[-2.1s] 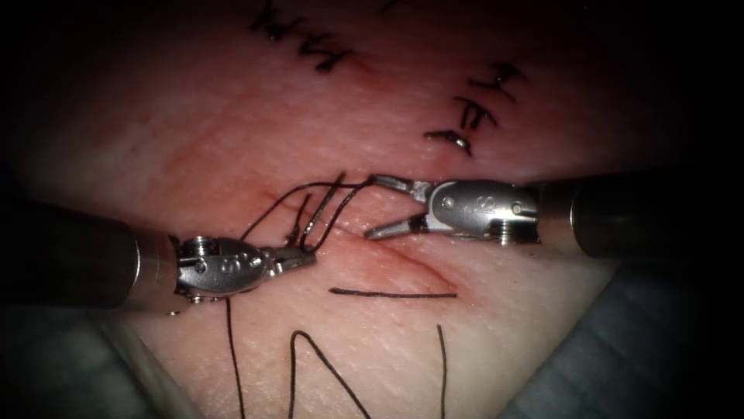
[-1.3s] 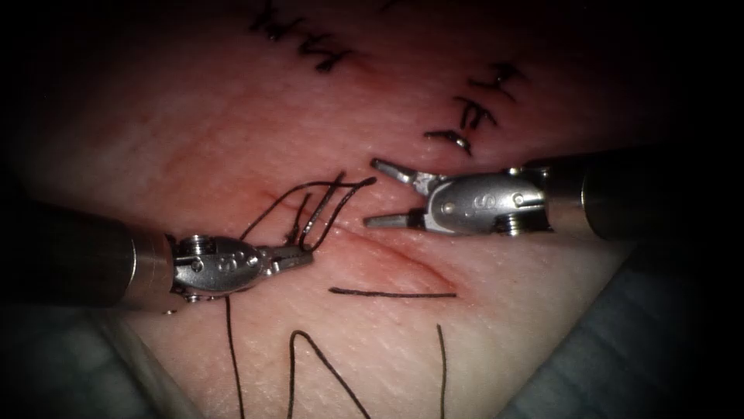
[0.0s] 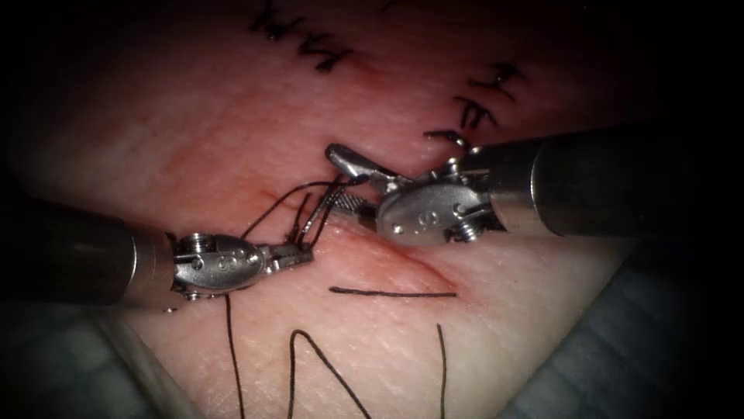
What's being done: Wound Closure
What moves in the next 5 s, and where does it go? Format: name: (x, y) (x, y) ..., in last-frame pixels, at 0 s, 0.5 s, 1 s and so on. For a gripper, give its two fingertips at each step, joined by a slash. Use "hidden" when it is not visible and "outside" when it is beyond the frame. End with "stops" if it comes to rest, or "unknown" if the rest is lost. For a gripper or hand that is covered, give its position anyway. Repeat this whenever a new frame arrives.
curved suture needle: (319, 211) (315, 210) (312, 209) (314, 210) (323, 209) (337, 184) (337, 172) (331, 162) (320, 157) (314, 156) (309, 158)
long black suture thread: (301, 305) (302, 304) (302, 303) (302, 301) (303, 292) (300, 279) (298, 275) (295, 266) (289, 259) stops
short black thread piece: (393, 294) (394, 293) (395, 292) (392, 291) (376, 287) (368, 285) (364, 290) (360, 292) (357, 293) stops
left gripper: (310, 249)/(313, 257) (314, 247)/(316, 255) (320, 244)/(322, 253) (333, 242)/(335, 253) (326, 257)/(328, 267) (320, 258)/(321, 268) (316, 264)/(318, 273) (313, 266)/(314, 275) (310, 267)/(311, 276) stops
right gripper: (329, 150)/(324, 198) (323, 159)/(320, 189) (319, 166)/(316, 182) (320, 166)/(318, 182) (324, 164)/(321, 179) (330, 146)/(328, 161) (332, 137)/(329, 152) (323, 123)/(322, 138) (305, 116)/(303, 130) (294, 114)/(291, 128) (289, 121)/(287, 135)

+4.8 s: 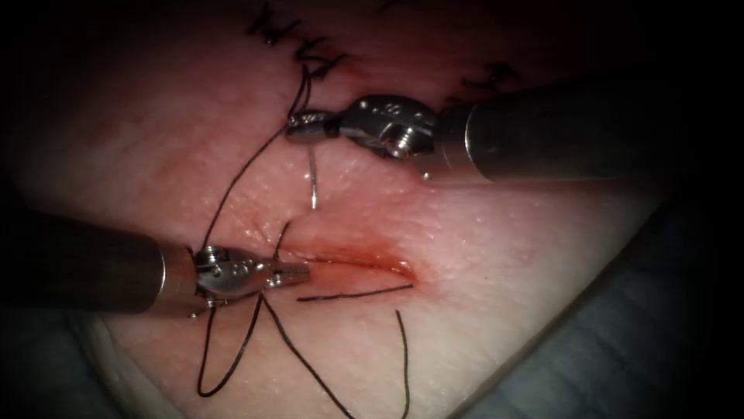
curved suture needle: (309, 158) (308, 157) (292, 169) (288, 174) (295, 173) (294, 175) (294, 176) (295, 176) (306, 163) (312, 161) (314, 165)
right gripper: (289, 120)/(287, 134) (288, 123)/(287, 137) (293, 155)/(289, 169) (302, 174)/(298, 187) (321, 156)/(314, 183) (319, 134)/(310, 186) (284, 136)/(280, 192) (276, 145)/(276, 159) (287, 133)/(284, 144) (292, 131)/(289, 142) (293, 138)/(289, 149)

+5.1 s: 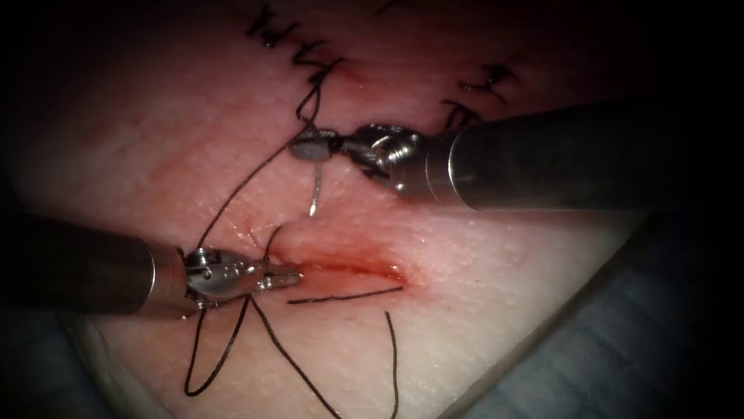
curved suture needle: (314, 166) (278, 191) (284, 193) (285, 194) (280, 193) (280, 191) (278, 184) (291, 166) (292, 168) (274, 189) (274, 194)
long black suture thread: (278, 262) (265, 260) (267, 260) (264, 263) (257, 263) stops
short black thread piece: (344, 297) (344, 296) (343, 293) (338, 292) (332, 290) stops
left gripper: (299, 270)/(300, 282) (298, 270)/(298, 282) (297, 269)/(297, 279) (291, 267)/(291, 278) (285, 265)/(285, 276) (287, 262)/(287, 272) (284, 262)/(284, 272) (282, 264)/(282, 274) stops
right gripper: (293, 140)/(289, 150) (281, 193)/(277, 203) (295, 174)/(286, 195) (303, 153)/(292, 190) (291, 136)/(281, 187) (268, 131)/(260, 178) (254, 140)/(250, 164) (267, 130)/(262, 143) (268, 142)/(263, 152) (272, 189)/(268, 197) (275, 182)/(269, 204)

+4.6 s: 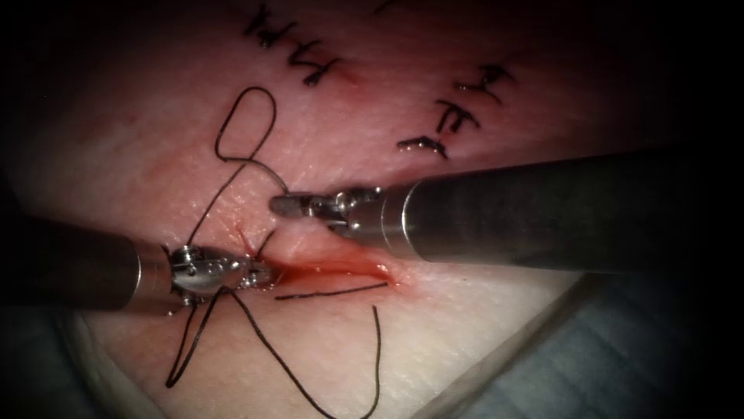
curved suture needle: (270, 193) (275, 194) (280, 194) (283, 195) (284, 197) (303, 196) (312, 161) (310, 157) (305, 173) (299, 190) (293, 212)
long black suture thread: (251, 262) (254, 261) (257, 260) (260, 260) (263, 262) (269, 262) (267, 263) (267, 264) (264, 275) (261, 284) (261, 290)
left gripper: (276, 269)/(276, 280) (280, 267)/(280, 278) (284, 264)/(284, 275) (287, 263)/(286, 274) (287, 263)/(286, 274) (287, 260)/(287, 270) (284, 263)/(284, 275) (285, 264)/(285, 276) (281, 267)/(280, 278) (278, 271)/(277, 281) (277, 276)/(276, 286)
right gripper: (273, 200)/(270, 207) (275, 178)/(269, 204) (278, 155)/(268, 200) (275, 142)/(265, 189) (265, 141)/(259, 168) (282, 130)/(277, 148) (287, 122)/(282, 139) (286, 134)/(282, 142) (276, 163)/(273, 170) (268, 188)/(266, 195) (266, 199)/(263, 206)

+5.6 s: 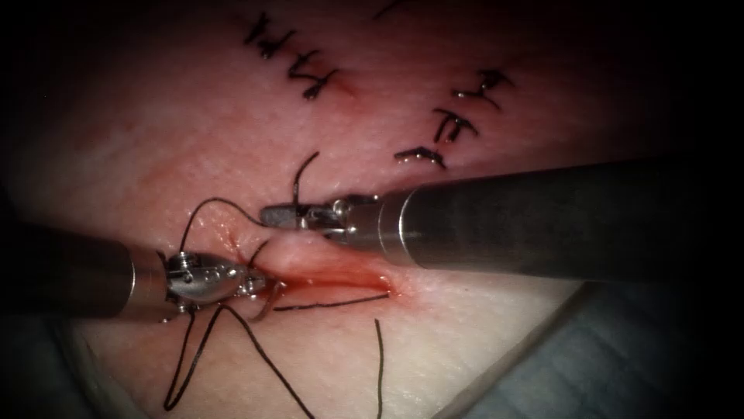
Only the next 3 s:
curved suture needle: (286, 237) (294, 226) (305, 214) (315, 212) (319, 211) (323, 210) (327, 209)
long black suture thread: (260, 297) (268, 292) (277, 291) (286, 291) (294, 291) (298, 289) (301, 287)
short black thread piece: (331, 303) (332, 300) (346, 295) (361, 299) (371, 304) (378, 303) (385, 301)
left gripper: (277, 282)/(274, 291) (273, 272)/(272, 283) (270, 269)/(270, 280) (290, 261)/(293, 291) (314, 252)/(314, 314) (324, 258)/(323, 304) (330, 268)/(330, 286)
right gripper: (263, 212)/(260, 219) (299, 180)/(290, 203) (335, 150)/(331, 185) (352, 141)/(351, 180) (354, 147)/(352, 187) (350, 153)/(347, 193) (345, 157)/(343, 198)

